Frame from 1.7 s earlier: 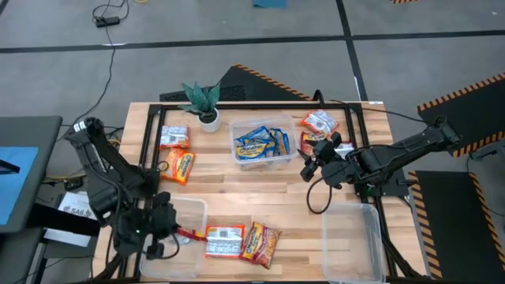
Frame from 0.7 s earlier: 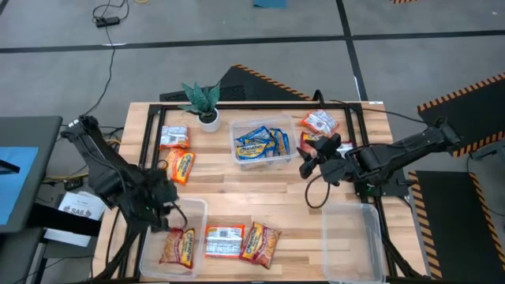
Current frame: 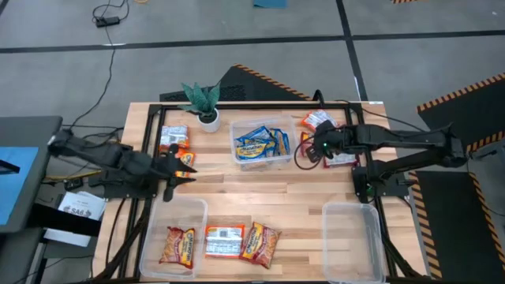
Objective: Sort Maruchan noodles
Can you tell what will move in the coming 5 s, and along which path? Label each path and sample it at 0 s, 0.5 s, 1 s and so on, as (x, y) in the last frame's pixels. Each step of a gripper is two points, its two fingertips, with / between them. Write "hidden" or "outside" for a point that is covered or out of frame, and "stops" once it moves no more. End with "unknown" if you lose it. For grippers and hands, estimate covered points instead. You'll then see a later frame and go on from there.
dark red Maruchan noodle packet: (313, 146) (313, 146) (313, 146) (314, 145) (313, 146) (312, 147) (312, 147) (312, 147) (314, 144) (317, 140) (306, 130)
robot's left gripper: (198, 172)/(198, 179) (207, 162)/(207, 168) (207, 157)/(207, 163) (207, 157)/(207, 163) (207, 157)/(207, 163) (207, 157)/(207, 163) (207, 158)/(207, 163) (206, 156)/(207, 162) stops
robot's right gripper: (312, 145)/(321, 140) (315, 158)/(321, 150) (314, 156)/(317, 146) (313, 152)/(315, 146) (321, 151)/(321, 151) (322, 152)/(322, 152) (313, 162)/(318, 155) (308, 158)/(312, 148) (312, 156)/(314, 151) (316, 151)/(316, 151) (303, 141)/(303, 141)

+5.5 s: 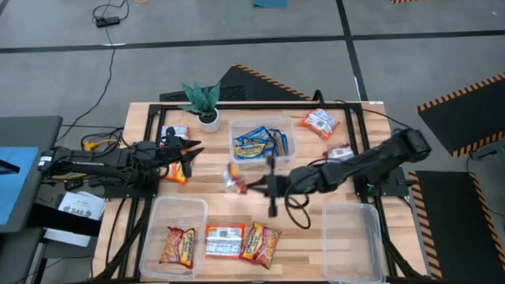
dark red Maruchan noodle packet: (234, 179) (196, 210) (185, 214) (184, 225) stops
dark red Maruchan noodle packet: (260, 245) (260, 245) (260, 245) (260, 245) (260, 245) (260, 245) (259, 245) (259, 245) (260, 234) (261, 220) (235, 211)
robot's right gripper: (244, 185)/(244, 185) (207, 215)/(207, 215) (194, 221)/(193, 219) (195, 222)/(192, 212) (228, 209)/(225, 197) (263, 216)/(262, 205) (258, 235)/(254, 224) (262, 236)/(257, 226) (263, 225)/(263, 225) (260, 212)/(260, 212) (240, 206)/(240, 206)

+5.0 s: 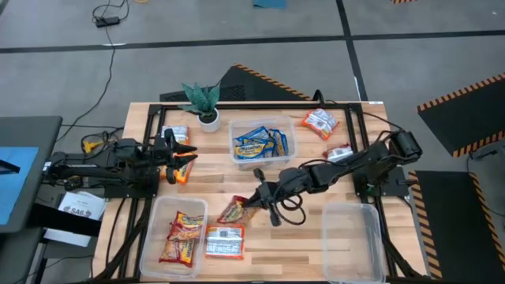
dark red Maruchan noodle packet: (238, 211) (207, 212) (186, 219) (186, 224) stops
dark red Maruchan noodle packet: (340, 159) (340, 159) (340, 159) (340, 159) (340, 159) (340, 159) (340, 159) (340, 159) (341, 159) (311, 170) (270, 186)
robot's right gripper: (242, 206)/(242, 206) (212, 205)/(212, 205) (185, 211)/(185, 211) (186, 210)/(184, 204) (250, 192)/(248, 186) (302, 162)/(304, 157) (329, 159)/(333, 156) (328, 159)/(339, 153) (332, 159)/(342, 154) (331, 164)/(331, 164) (289, 199)/(289, 199)

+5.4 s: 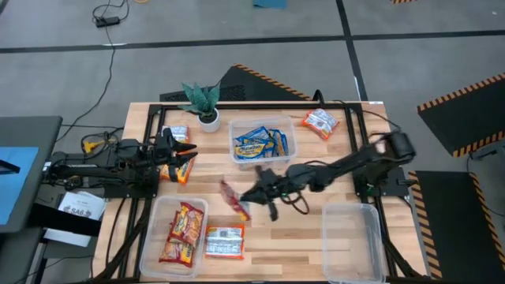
dark red Maruchan noodle packet: (234, 200) (212, 217) (189, 234) (177, 254) stops
robot's left gripper: (197, 146)/(198, 152) (196, 145)/(198, 150) (196, 145)/(198, 150) (197, 146)/(198, 152) (197, 147)/(198, 152) (203, 155)/(204, 160) (190, 156)/(193, 160) (177, 161)/(180, 165) stops
robot's right gripper: (239, 200)/(239, 200) (200, 224)/(200, 224) (186, 227)/(182, 221) (210, 215)/(204, 203) (251, 200)/(250, 188) (276, 175)/(280, 164) (277, 156)/(282, 145) stops

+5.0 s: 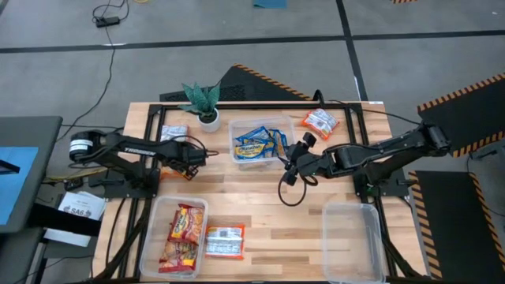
orange Maruchan noodle packet: (177, 165) (184, 158) (192, 151) (204, 156) (217, 161) (240, 173) (269, 192) (299, 209) (329, 225) (339, 221) (341, 220)
robot's left gripper: (176, 161)/(180, 164) (186, 160)/(186, 160) (190, 151)/(190, 151) (202, 152)/(202, 152) (215, 157)/(215, 157) (239, 170)/(239, 170) (272, 186)/(272, 186) (299, 200)/(299, 200) (331, 223)/(331, 223) (340, 221)/(340, 221) (341, 219)/(341, 219)
robot's right gripper: (278, 157)/(284, 147) (278, 157)/(284, 147) (278, 157)/(284, 147) (282, 163)/(286, 153) (292, 166)/(296, 154) (296, 154)/(301, 143) (295, 148)/(300, 137) (296, 136)/(301, 127) (296, 135)/(301, 125) (299, 133)/(304, 123) (301, 130)/(307, 120)

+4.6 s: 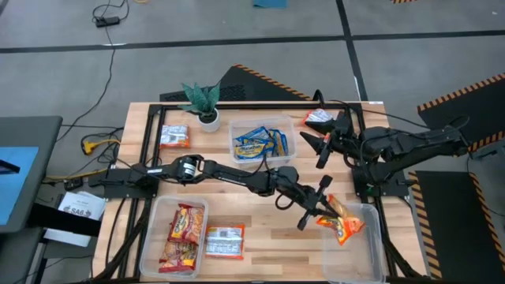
orange Maruchan noodle packet: (341, 220) (341, 220) (347, 239) stops
robot's left gripper: (341, 219)/(341, 219) (342, 216)/(342, 217) (342, 211)/(339, 219) (314, 194)/(310, 202) (283, 173)/(279, 182) (225, 147)/(224, 157) (207, 143)/(207, 152) stops
robot's right gripper: (300, 132)/(306, 122) (301, 129)/(307, 119) (302, 126)/(308, 116) (312, 118)/(319, 109) (319, 125)/(326, 117) (317, 120)/(326, 115) (321, 124)/(330, 121) (320, 123)/(328, 120) (317, 131)/(326, 127) (323, 126)/(332, 126) (323, 127)/(330, 127)

